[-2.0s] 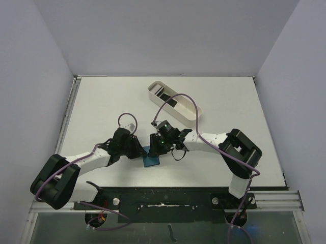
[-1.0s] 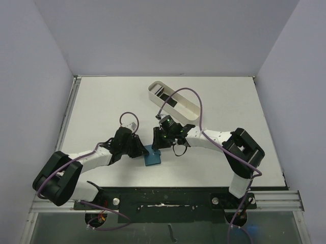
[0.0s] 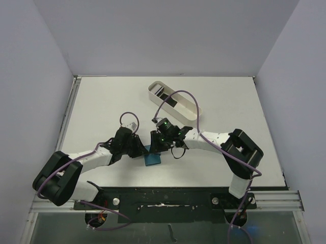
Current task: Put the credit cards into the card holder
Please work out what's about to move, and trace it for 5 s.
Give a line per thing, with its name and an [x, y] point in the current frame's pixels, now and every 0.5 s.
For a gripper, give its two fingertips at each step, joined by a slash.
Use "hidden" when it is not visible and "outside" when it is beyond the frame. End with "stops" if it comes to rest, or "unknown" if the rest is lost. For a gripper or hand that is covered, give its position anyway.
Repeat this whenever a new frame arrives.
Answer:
robot's left gripper: [148, 153]/[149, 153] [148, 153]/[149, 153] [148, 153]/[149, 153] [149, 153]/[149, 153] [149, 153]/[149, 152] [149, 153]/[149, 152] [149, 153]/[149, 152] [149, 152]/[150, 152] [147, 147]/[148, 147] [144, 145]/[146, 144] [145, 148]/[146, 147]
robot's right gripper: [151, 152]/[153, 152] [153, 150]/[156, 150] [153, 151]/[155, 151] [152, 153]/[154, 152] [154, 153]/[156, 152] [155, 154]/[157, 154] [155, 155]/[156, 155] [155, 154]/[156, 154] [155, 152]/[156, 151] [158, 151]/[161, 150] [157, 151]/[161, 150]

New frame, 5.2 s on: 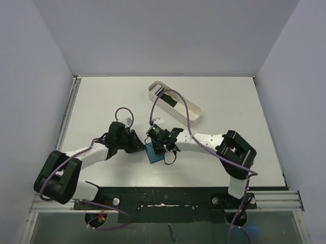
robot's left gripper: [145, 148]/[146, 148] [146, 148]/[147, 147] [149, 147]/[150, 147] [149, 146]/[150, 145] [153, 147]/[154, 147] stops

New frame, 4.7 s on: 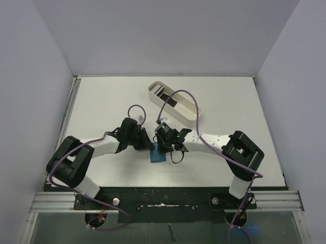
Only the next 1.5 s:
robot's left gripper: [154, 147]/[154, 147] [153, 147]/[154, 147] [148, 141]/[151, 140] [131, 120]/[142, 119]
robot's right gripper: [159, 151]/[160, 151] [159, 151]/[160, 151] [160, 148]/[164, 147] [169, 126]/[187, 126]

